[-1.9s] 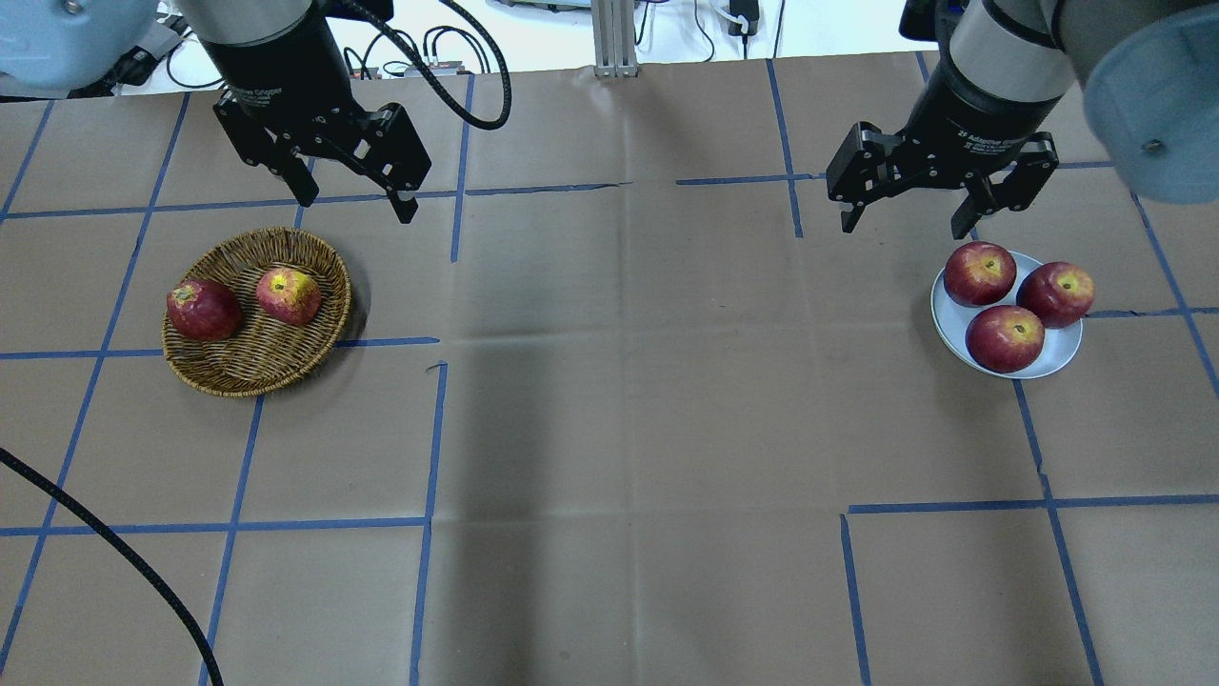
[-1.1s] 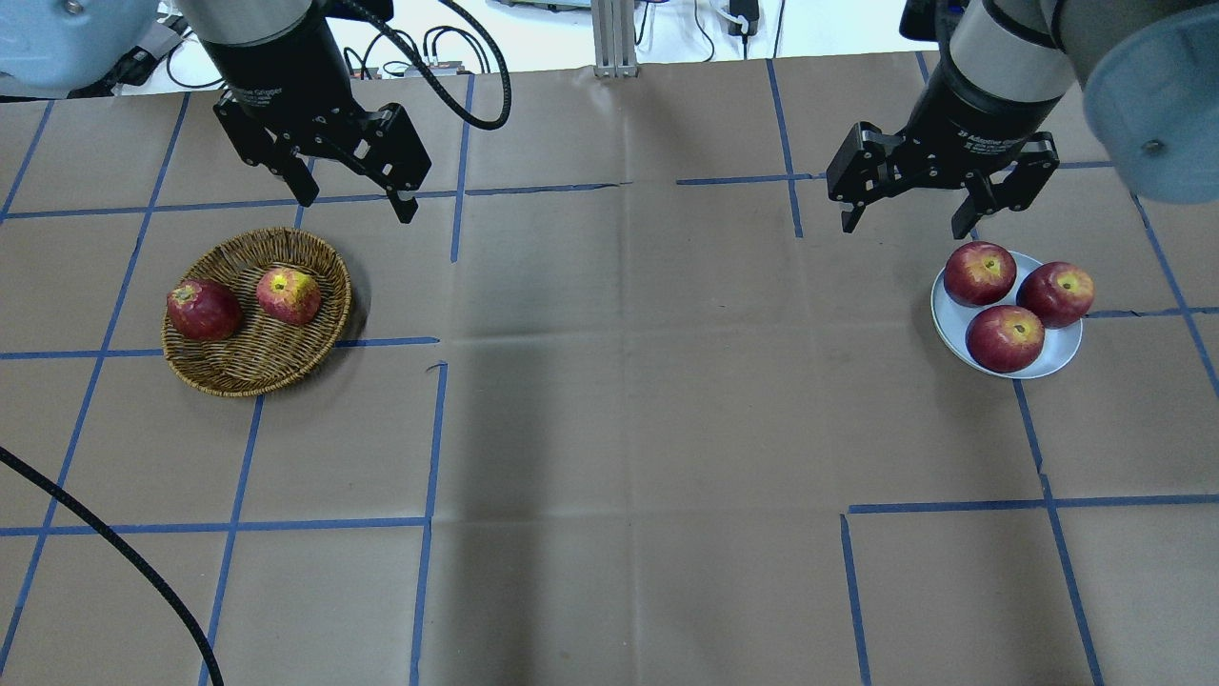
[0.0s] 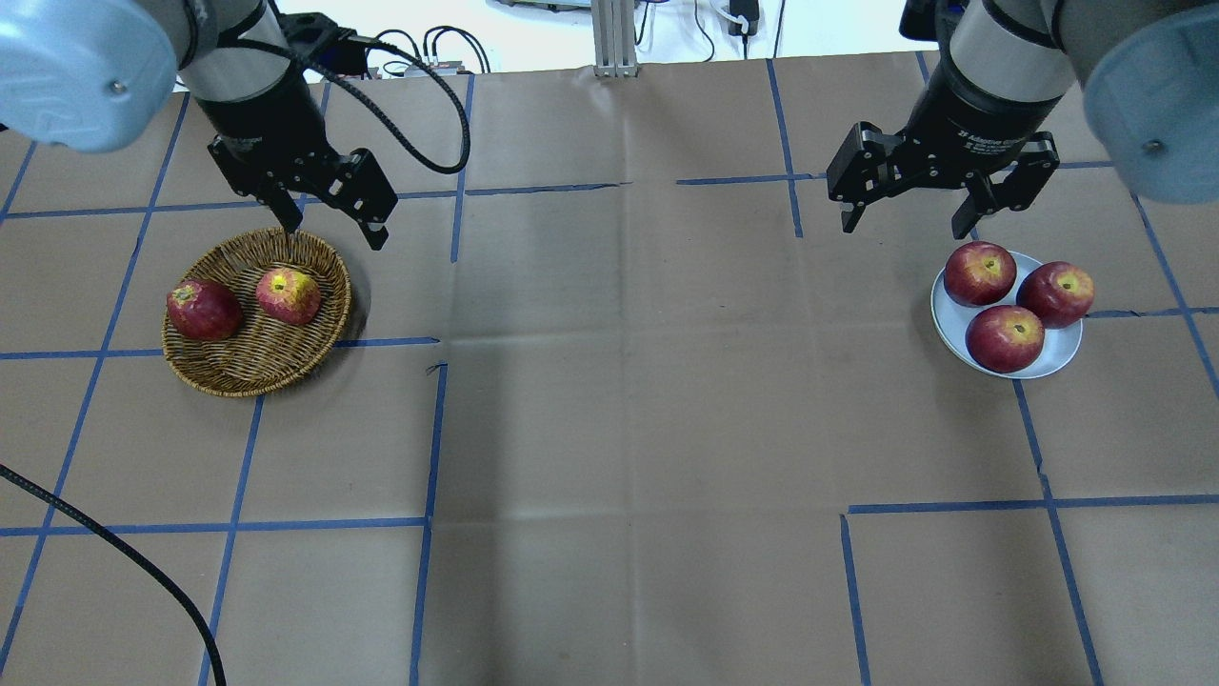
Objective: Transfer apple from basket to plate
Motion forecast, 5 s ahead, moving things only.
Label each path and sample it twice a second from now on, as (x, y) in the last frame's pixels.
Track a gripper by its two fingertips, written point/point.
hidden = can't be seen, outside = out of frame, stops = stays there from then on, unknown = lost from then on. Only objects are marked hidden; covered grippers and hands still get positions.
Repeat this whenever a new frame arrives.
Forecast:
red-yellow apple: (288, 295) (288, 295) (288, 295) (289, 292) (291, 288) (339, 278) (459, 297) (579, 316) (617, 326) stops
robot's left gripper: (298, 227)/(377, 243) (262, 274)/(324, 291) (247, 283)/(305, 300) (248, 296)/(304, 311) (264, 301)/(297, 311) (307, 272)/(342, 277) (463, 280)/(501, 281) (569, 324)/(606, 325) (599, 340)/(635, 341) (582, 317)/(648, 319) (473, 244)/(553, 246)

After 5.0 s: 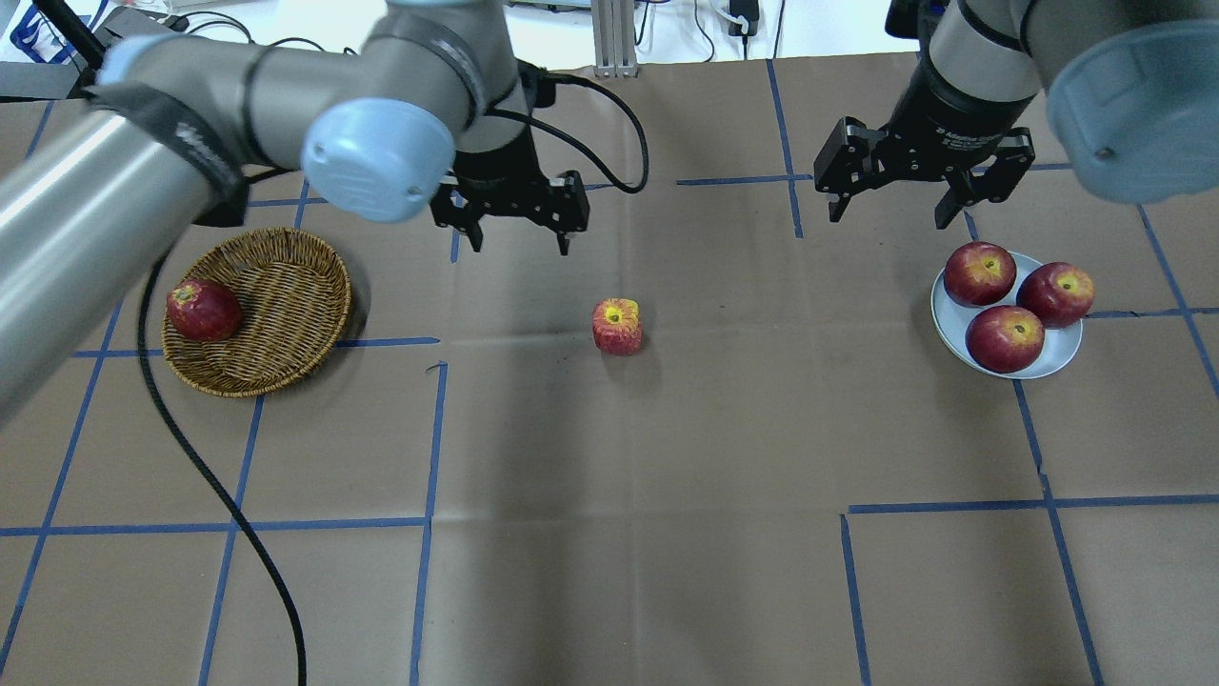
red-yellow apple: (617, 326) (617, 326) (617, 326) (617, 326) (617, 326) (680, 297) (755, 262) (845, 230) (1034, 247) (1052, 280) (1044, 284)
robot's left gripper: (482, 246)/(561, 248) (296, 229)/(391, 235) (232, 252)/(339, 260) (228, 257)/(337, 264) (228, 261)/(336, 269) (228, 261)/(336, 269) (227, 262)/(335, 270) (226, 261)/(334, 269) (227, 261)/(335, 269) (224, 257)/(333, 265) (223, 249)/(332, 257)
robot's right gripper: (837, 213)/(934, 220) (766, 217)/(856, 228) (644, 254)/(722, 265) (593, 304)/(661, 312) (593, 332)/(658, 340) (604, 331)/(649, 336) (634, 284)/(672, 289) (822, 239)/(866, 240) (1003, 260)/(1047, 256) (1027, 292)/(1067, 288) (1020, 291)/(1072, 286)

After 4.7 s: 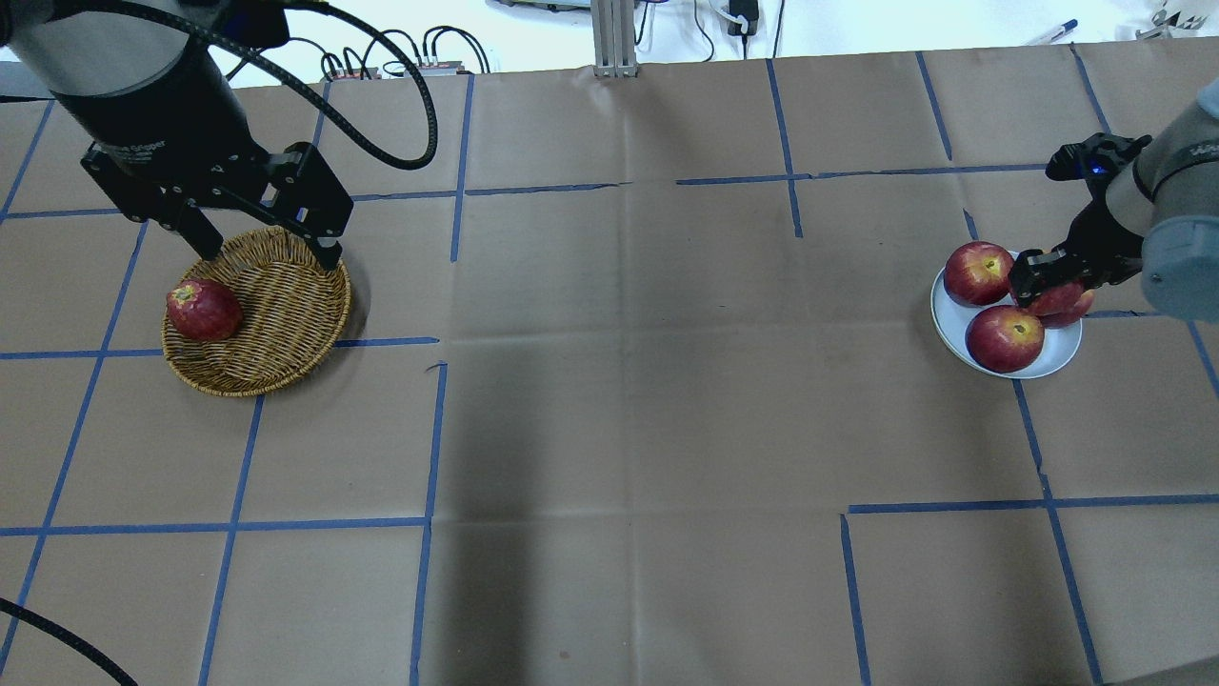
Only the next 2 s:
robot's left gripper: (222, 253)/(331, 261) (228, 249)/(336, 257) (232, 247)/(339, 255) (239, 252)/(344, 260) (252, 245)/(354, 252)
robot's right gripper: (1024, 297)/(1064, 293) (1020, 275)/(1095, 267) (1014, 211)/(1099, 202) (911, 216)/(1008, 215) (858, 235)/(959, 235)

